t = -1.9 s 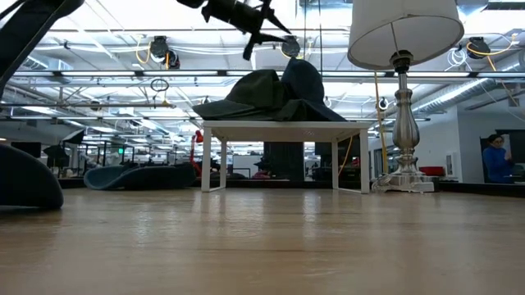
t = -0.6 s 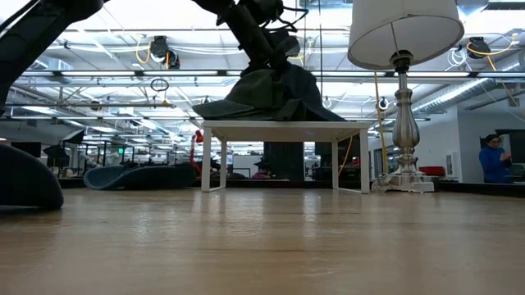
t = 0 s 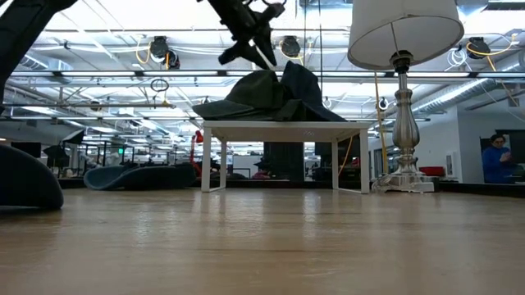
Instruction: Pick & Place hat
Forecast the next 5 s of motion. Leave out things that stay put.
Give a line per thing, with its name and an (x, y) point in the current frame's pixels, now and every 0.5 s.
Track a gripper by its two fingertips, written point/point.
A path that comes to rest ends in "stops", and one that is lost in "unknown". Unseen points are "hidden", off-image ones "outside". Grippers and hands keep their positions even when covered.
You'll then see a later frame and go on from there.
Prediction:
blue-grey baseball cap: (140, 177) (140, 177) (140, 177) (140, 177) (140, 177) (140, 177) (138, 177) (140, 169) (145, 126) (148, 64) (152, 2)
robot's left gripper: (269, 71)/(275, 66) (214, 49)/(219, 44) (174, 19)/(178, 12) (109, 74)/(119, 68) (119, 128)/(132, 138) (127, 152)/(144, 165) (123, 176)/(136, 185) (128, 182)/(130, 182) (140, 129)/(141, 129) (147, 44)/(147, 43) outside

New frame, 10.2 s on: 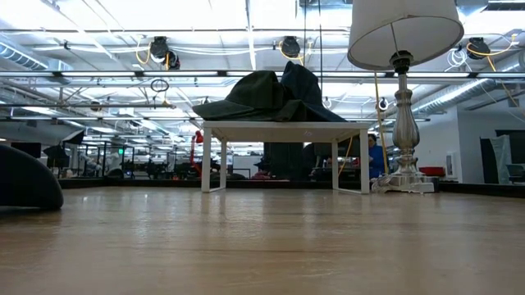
blue-grey baseball cap: hidden hidden hidden (267, 12) (275, 32) (314, 34) (315, 42) (316, 71) (322, 87) (317, 91) (312, 92)
robot's left gripper: outside outside outside outside outside outside (314, 1)/outside (322, 28)/(323, 24) (312, 59)/(313, 55) (291, 88)/(294, 85) (279, 95)/(287, 87)

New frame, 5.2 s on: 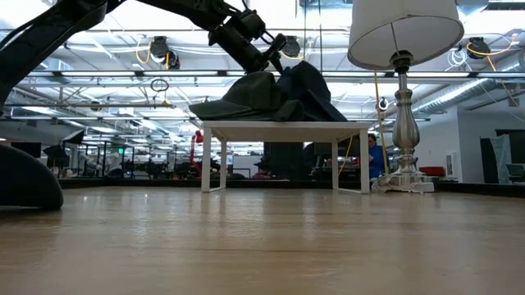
black baseball cap: (16, 178) (16, 178) (16, 178) (16, 178) (16, 178) (16, 178) (16, 178) (16, 178) (17, 182) (46, 148) (128, 72)
robot's left gripper: (277, 96)/(289, 83) (264, 73)/(277, 56) (219, 34)/(231, 13) outside (121, 4)/outside (53, 30)/outside outside outside outside (4, 145)/(4, 145) (125, 35)/(125, 35)

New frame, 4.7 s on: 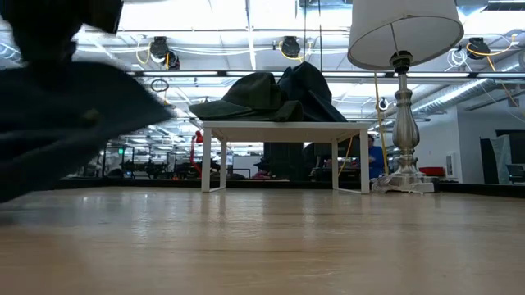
black baseball cap: (64, 125) (171, 37) (222, 21) (274, 6) hidden hidden hidden hidden hidden hidden hidden
robot's left gripper: (59, 97)/(59, 97) (160, 2)/(161, 2) outside outside outside outside outside outside outside outside outside

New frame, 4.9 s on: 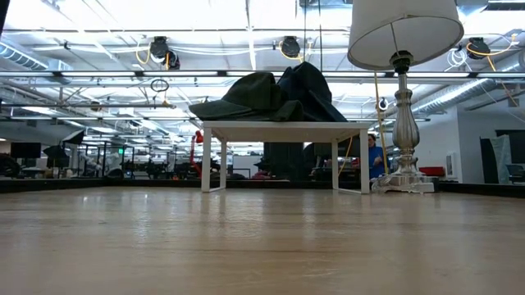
black baseball cap: hidden hidden (251, 2) (279, 4) (297, 18) (315, 44) (316, 65) (315, 83) (312, 89) stops
robot's left gripper: outside outside outside outside outside (314, 11)/(314, 7) (312, 61)/(313, 58) (299, 80)/(301, 77) (285, 95)/(287, 92) (289, 88)/(295, 80) (276, 71)/(283, 62)

